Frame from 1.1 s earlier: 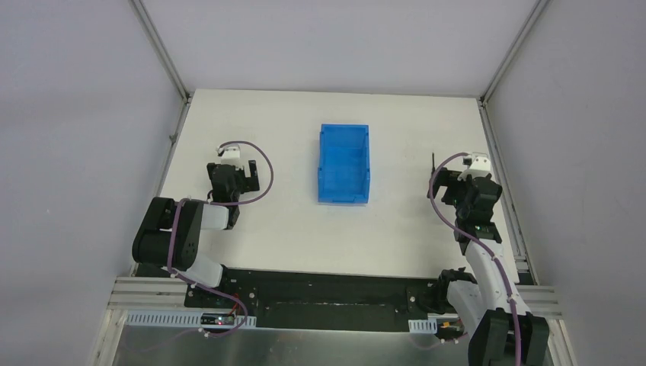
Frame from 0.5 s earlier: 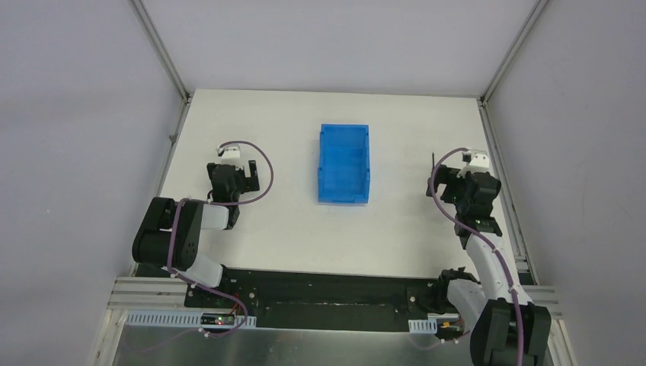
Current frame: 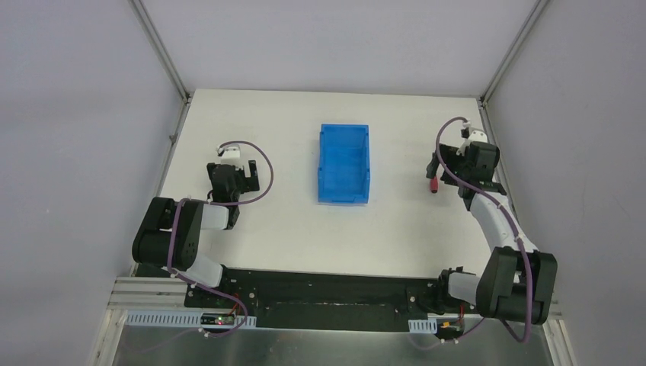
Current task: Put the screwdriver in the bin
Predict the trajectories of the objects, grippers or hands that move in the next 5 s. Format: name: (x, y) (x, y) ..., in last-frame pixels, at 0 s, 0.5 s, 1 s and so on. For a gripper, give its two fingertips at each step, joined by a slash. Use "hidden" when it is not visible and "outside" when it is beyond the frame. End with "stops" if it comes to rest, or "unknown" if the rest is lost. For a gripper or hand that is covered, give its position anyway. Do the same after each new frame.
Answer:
red-handled screwdriver: (434, 174) (434, 174) (434, 174) (434, 174) (434, 174) (433, 174) (434, 174) (436, 158) (416, 145) (387, 136) (360, 140)
right gripper: (429, 177)/(457, 186) (432, 163)/(461, 171) (429, 166)/(459, 174) (425, 176)/(453, 184) (422, 179)/(449, 185) (429, 178)/(438, 180) (430, 179)/(439, 181) (432, 163)/(441, 166) (412, 152)/(422, 155) (383, 145)/(393, 148) (357, 150)/(366, 152)

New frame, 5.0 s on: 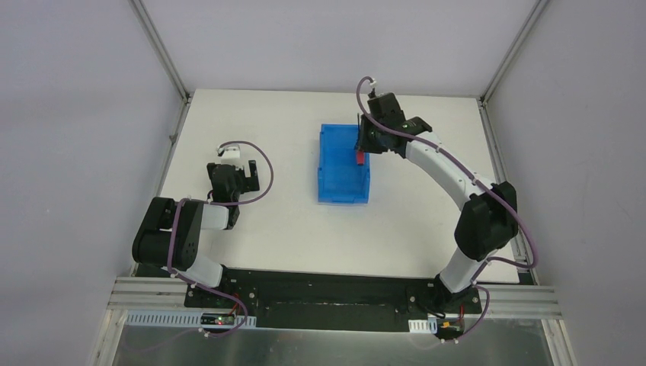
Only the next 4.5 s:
red-handled screwdriver: (359, 141) (347, 153) (342, 164) (342, 169) stops
right gripper: (356, 150)/(365, 152) (344, 161)/(352, 162) (338, 171)/(347, 172) (337, 175)/(348, 176) (332, 174)/(355, 175) (329, 158)/(367, 163) (339, 144)/(382, 149) (387, 136)/(427, 145) (420, 142)/(456, 153) (439, 146)/(472, 157)

